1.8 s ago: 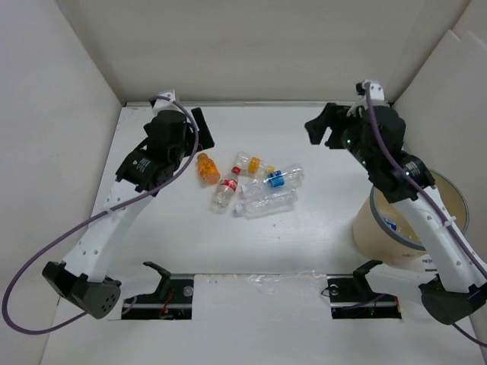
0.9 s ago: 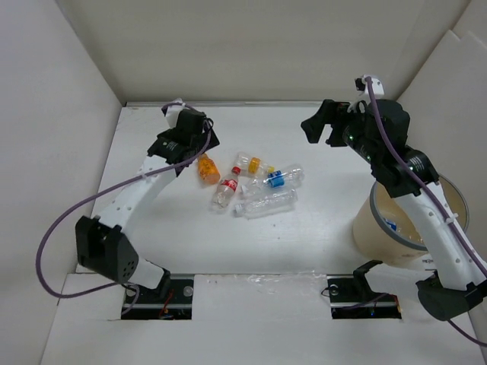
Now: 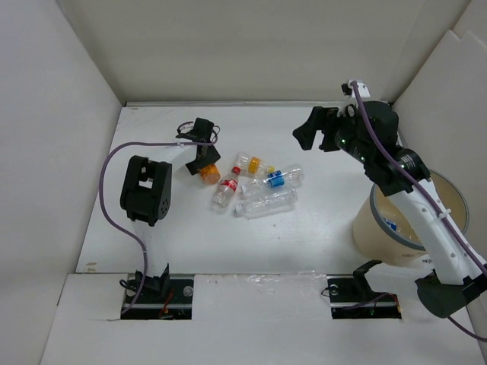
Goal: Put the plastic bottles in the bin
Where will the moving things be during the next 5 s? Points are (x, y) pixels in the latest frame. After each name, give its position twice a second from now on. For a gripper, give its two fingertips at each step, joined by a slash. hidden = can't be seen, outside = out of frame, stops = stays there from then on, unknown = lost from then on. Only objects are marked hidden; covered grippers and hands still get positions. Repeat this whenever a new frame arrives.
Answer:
orange bottle: (208, 170) (211, 141) (217, 108) (228, 106) (234, 106) (241, 114) (334, 116) (374, 158) (395, 200) (395, 210) (395, 212)
robot's left gripper: (199, 171)/(213, 163) (198, 164)/(211, 157) (214, 97)/(229, 90) (235, 97)/(246, 92) (238, 101)/(248, 97) (233, 98)/(251, 93) (209, 102)/(233, 94) (199, 146)/(224, 137) (201, 160)/(228, 153) (210, 189)/(236, 187) (210, 189)/(234, 184)
robot's right gripper: (295, 131)/(321, 129) (283, 137)/(306, 132) (244, 134)/(262, 128) (220, 126)/(236, 119) (219, 120)/(227, 114) (222, 121)/(228, 118) (335, 115)/(348, 121) (406, 165)/(423, 186) (418, 165)/(438, 194) (377, 155)/(401, 173) (356, 159)/(379, 171)

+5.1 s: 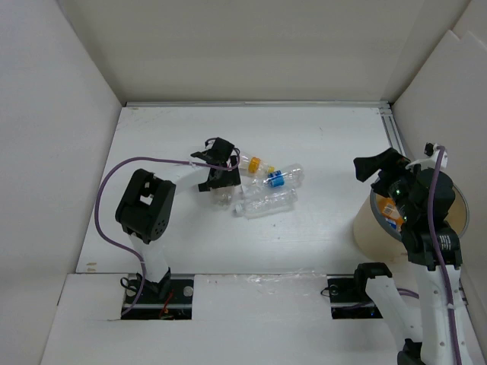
clear bottle with red cap and label: (224, 188) (218, 185) (215, 148) (217, 117) (226, 117) (230, 122) (290, 108) (417, 160) hidden hidden hidden
robot's left gripper: (210, 189)/(234, 184) (210, 185)/(224, 182) (205, 164)/(218, 159) (219, 103)/(231, 103) (231, 109)/(242, 110) (235, 110)/(245, 113) (211, 90)/(237, 84) (222, 125)/(248, 118) (223, 140)/(249, 132) (234, 167)/(250, 144) (238, 178)/(250, 156)
robot's right gripper: (356, 159)/(379, 171) (347, 157)/(369, 167) (287, 168)/(303, 163) (226, 153)/(238, 141) (222, 148)/(225, 131) (220, 139)/(221, 133) (294, 113)/(304, 113) (399, 168)/(412, 182) (421, 171)/(441, 199) (392, 167)/(414, 188) (382, 167)/(404, 184)

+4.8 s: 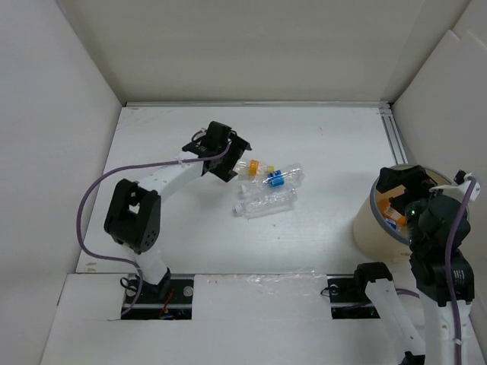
clear bottle with yellow cap and orange label: (253, 168) (253, 168) (253, 162) (258, 133) (264, 127) (283, 133) (369, 153) hidden (407, 217) stops
robot's left gripper: (236, 173)/(250, 150) (238, 176)/(250, 154) (238, 166)/(245, 151) (246, 123)/(259, 113) (255, 111)/(268, 108) (250, 114)/(269, 110) (231, 125)/(255, 120) (237, 127)/(259, 131) (268, 132)/(288, 148) (282, 160)/(299, 178) (279, 164)/(288, 172)
robot's right gripper: (385, 168)/(407, 187) (379, 169)/(402, 185) (362, 164)/(385, 173) (319, 139)/(339, 131) (256, 142)/(275, 131) (250, 138)/(262, 130) (389, 142)/(407, 151) (404, 165)/(429, 190) (393, 152)/(422, 169) (374, 157)/(404, 165) (369, 159)/(398, 165)

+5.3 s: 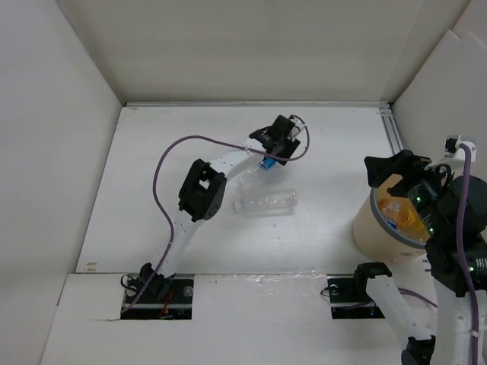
clear bottle with blue label: (264, 165) (248, 108) (253, 98) (274, 112) (353, 119) (438, 190) (417, 207) (415, 217) stops
robot's left gripper: (272, 151)/(283, 158) (246, 84)/(261, 83) (267, 75)/(276, 77) (272, 84)/(280, 87) (221, 86)/(245, 88) (227, 126)/(252, 126) (232, 133)/(256, 134) (243, 196)/(258, 175) (256, 211)/(266, 185) (258, 216)/(266, 191) (260, 198)/(265, 185)
robot's right gripper: (367, 156)/(397, 161) (316, 136)/(333, 133) (255, 137)/(263, 121) (233, 125)/(237, 119) (353, 109)/(367, 113) (445, 173)/(457, 200) (431, 164)/(451, 195) (394, 136)/(422, 157) (313, 121)/(344, 120) (321, 120)/(352, 116) (315, 127)/(345, 118)

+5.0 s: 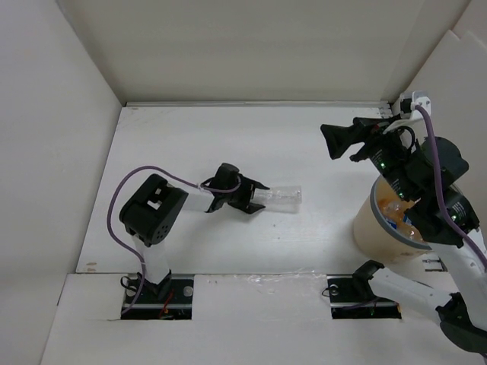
clear unlabeled bottle: (271, 196) (274, 134) (270, 130) (287, 120) (342, 117) (378, 162) (402, 193) (405, 193) stops
robot's left gripper: (264, 204)/(267, 189) (265, 122)/(278, 116) (259, 129)/(271, 128) (254, 122)/(274, 124) (220, 106)/(246, 100) (224, 121)/(249, 116) (202, 124)/(231, 117) (188, 145)/(218, 156) (199, 170)/(221, 193) (197, 168)/(221, 187) unknown
robot's right gripper: (322, 124)/(352, 118) (280, 149)/(304, 129) (270, 147)/(293, 124) (264, 151)/(275, 137) (381, 133)/(398, 141) (420, 170)/(441, 199) (390, 140)/(418, 159) (257, 180)/(287, 167) (257, 190)/(286, 177) (261, 191)/(290, 177) unknown

